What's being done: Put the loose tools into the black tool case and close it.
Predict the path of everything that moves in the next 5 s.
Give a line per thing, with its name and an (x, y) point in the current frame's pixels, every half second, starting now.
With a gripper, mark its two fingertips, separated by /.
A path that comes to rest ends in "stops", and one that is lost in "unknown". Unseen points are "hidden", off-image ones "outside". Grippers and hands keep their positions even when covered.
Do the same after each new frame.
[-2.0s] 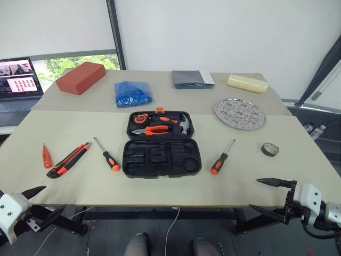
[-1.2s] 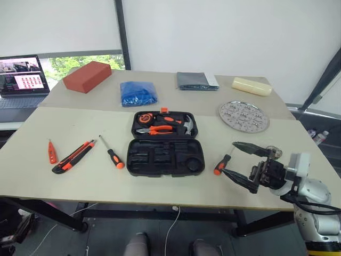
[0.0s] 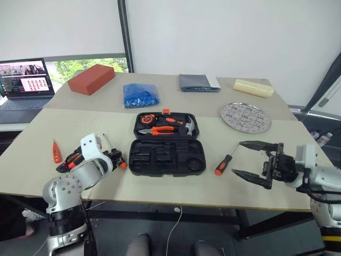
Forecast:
black tool case: (167, 144) (156, 146) (166, 144) (165, 144) (166, 144) (167, 144) (164, 144) (164, 144) (162, 144) (158, 144) (159, 144)
black and orange screwdriver: (116, 154) (101, 157) (147, 137) (156, 144) (157, 144) (157, 145) (154, 145) (154, 145) (152, 146) (149, 146) (149, 146)
black and orange screwdriver: (226, 161) (216, 158) (226, 162) (226, 161) (227, 161) (227, 161) (224, 160) (223, 160) (219, 155) (199, 131) (175, 140)
orange voltage tester pen: (56, 152) (40, 161) (52, 153) (50, 153) (52, 153) (53, 153) (49, 155) (50, 154) (45, 157) (41, 159) (41, 158)
orange and black utility knife: (77, 157) (63, 164) (74, 157) (72, 158) (74, 158) (75, 157) (71, 160) (71, 159) (67, 160) (64, 162) (64, 162)
black electrical tape roll: (275, 154) (264, 147) (275, 153) (275, 152) (275, 152) (275, 153) (272, 151) (271, 150) (271, 149) (266, 147) (267, 147)
left gripper: (114, 151)/(121, 160) (100, 154)/(104, 166) (143, 138)/(143, 141) (155, 142)/(155, 146) (158, 142)/(158, 145) (160, 142)/(161, 144) (135, 135)/(143, 152) (112, 161)/(120, 185) (117, 163)/(126, 188) (115, 153)/(128, 175) (107, 151)/(124, 170)
right gripper: (239, 143)/(231, 170) (246, 143)/(239, 169) (254, 143)/(246, 168) (258, 145)/(247, 169) (256, 148)/(244, 171) (254, 149)/(241, 172) (267, 165)/(247, 175) (259, 167)/(240, 172) (220, 157)/(211, 159) (204, 133)/(199, 137) (185, 136)/(183, 144)

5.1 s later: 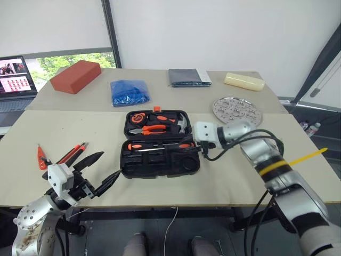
orange voltage tester pen: (42, 158) (40, 159) (40, 158) (39, 159) (38, 160) (40, 159) (42, 157) (36, 160) (47, 161) (134, 145) (149, 153)
left gripper: (104, 152)/(121, 170) (108, 154)/(125, 172) (113, 154)/(129, 173) (116, 153)/(132, 169) (88, 166)/(106, 175) (7, 208)/(26, 200) (27, 159)/(34, 160) (36, 154)/(44, 158) (44, 156)/(51, 163) (127, 144)/(128, 151) (145, 151)/(145, 157)
right gripper: (181, 141)/(179, 150) (175, 141)/(174, 148) (167, 137)/(167, 142) (160, 145)/(160, 148) (167, 144)/(166, 151) (202, 135)/(197, 159) (204, 126)/(199, 152) (196, 123)/(195, 151) (200, 125)/(199, 153) (219, 133)/(216, 158) (214, 135)/(209, 158)

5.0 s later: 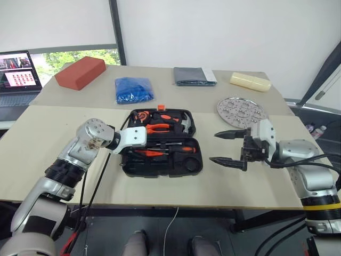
orange voltage tester pen: (149, 153) (149, 154) (149, 154) (147, 155) (149, 153) (148, 153) (142, 156) (147, 155) stops
orange and black utility knife: (67, 159) (68, 158) (69, 157) (68, 158) (72, 156) (73, 155) (72, 159) (118, 154) (150, 165) (153, 166) (154, 167)
left gripper: (145, 151)/(145, 157) (142, 150)/(143, 158) (149, 151)/(149, 156) (149, 153)/(149, 156) (69, 172)/(84, 173) (15, 181)/(39, 182) (70, 155)/(80, 161) (120, 149)/(122, 161) (150, 163)/(151, 172) (155, 162)/(159, 170) (149, 164)/(150, 166)
right gripper: (214, 135)/(209, 158) (211, 138)/(207, 162) (211, 140)/(207, 164) (210, 140)/(206, 163) (208, 144)/(204, 171) (205, 147)/(202, 176) (204, 144)/(201, 173) (216, 146)/(213, 174) (219, 150)/(217, 177) stops

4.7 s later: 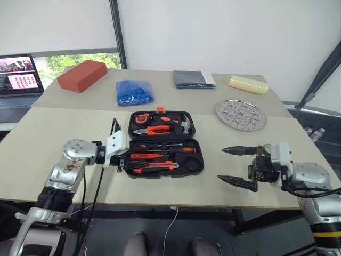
black tool case: (164, 145) (165, 145) (165, 146) (163, 146) (161, 146) (161, 146) (161, 146) (161, 146) (161, 146) (160, 146) (159, 150)
black and orange screwdriver: (153, 146) (155, 146) (155, 147) (153, 147) (152, 148) (151, 148) (151, 148) (151, 148) (151, 148) (149, 147) (150, 152)
orange voltage tester pen: (148, 156) (149, 156) (150, 156) (148, 157) (147, 157) (146, 158) (146, 158) (146, 158) (146, 158) (144, 158) (143, 163)
orange and black utility knife: (152, 167) (155, 168) (156, 168) (154, 168) (152, 169) (152, 170) (152, 170) (152, 170) (152, 170) (151, 170) (150, 175)
black electrical tape roll: (270, 150) (271, 152) (271, 152) (269, 150) (269, 149) (268, 149) (223, 149) (193, 157) (191, 164) (189, 164) (190, 172)
left gripper: (149, 162)/(150, 165) (150, 165)/(150, 167) (150, 166)/(150, 168) (143, 161)/(147, 176) (142, 156)/(150, 181) (144, 156)/(152, 182) (137, 156)/(146, 183) (132, 159)/(142, 185) (118, 155)/(128, 172) (114, 145)/(118, 151) (127, 145)/(126, 147)
right gripper: (222, 150)/(217, 176) (221, 150)/(216, 176) (228, 150)/(221, 174) (271, 170)/(254, 183) (280, 161)/(263, 170) (267, 143)/(258, 154) (224, 144)/(219, 154) (193, 154)/(190, 164) (197, 148)/(196, 157) (195, 136)/(194, 140) (191, 143)/(191, 146)

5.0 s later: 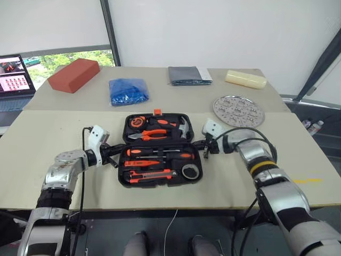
black tool case: (159, 150) (160, 159) (160, 159) (160, 158) (161, 149) (163, 156) (166, 164) (166, 162) (165, 155) (164, 154) (162, 156)
black and orange screwdriver: (150, 152) (151, 161) (151, 160) (151, 159) (152, 155) hidden hidden hidden hidden hidden hidden
black and orange screwdriver: (169, 156) (171, 166) (171, 166) (170, 166) (171, 161) hidden hidden hidden hidden hidden hidden
orange voltage tester pen: (143, 163) (142, 172) (142, 172) (142, 171) (144, 167) hidden hidden hidden hidden hidden hidden
orange and black utility knife: (150, 175) (150, 186) (150, 185) (149, 185) (151, 180) hidden hidden hidden hidden hidden hidden
black electrical tape roll: (190, 172) (191, 184) (192, 183) (191, 183) (193, 177) hidden hidden hidden hidden hidden hidden
left gripper: (127, 145)/(126, 147) (120, 151)/(123, 154) (127, 134)/(127, 137) (134, 136)/(133, 139) (125, 129)/(125, 133) (113, 142)/(120, 150) (119, 142)/(124, 147) (137, 133)/(137, 135) (145, 132)/(145, 134) (163, 144)/(163, 146) (171, 153)/(171, 155)
right gripper: (191, 143)/(191, 146) (198, 152)/(197, 155) (196, 139)/(196, 142) (190, 139)/(190, 142) (194, 131)/(194, 134) (206, 139)/(203, 148) (208, 173)/(206, 179) (191, 185)/(191, 187) (193, 168)/(193, 170) (185, 166)/(185, 167) (176, 170)/(176, 172)

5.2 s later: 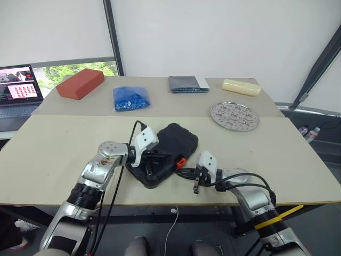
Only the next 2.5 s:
black tool case: (161, 156) (161, 156) (160, 156) (158, 156) (153, 156) (155, 156)
right gripper: (175, 171)/(175, 173) (185, 167)/(185, 168) (181, 163)/(181, 166) (179, 165)/(179, 167) (173, 164)/(173, 166) (177, 164)/(177, 166)

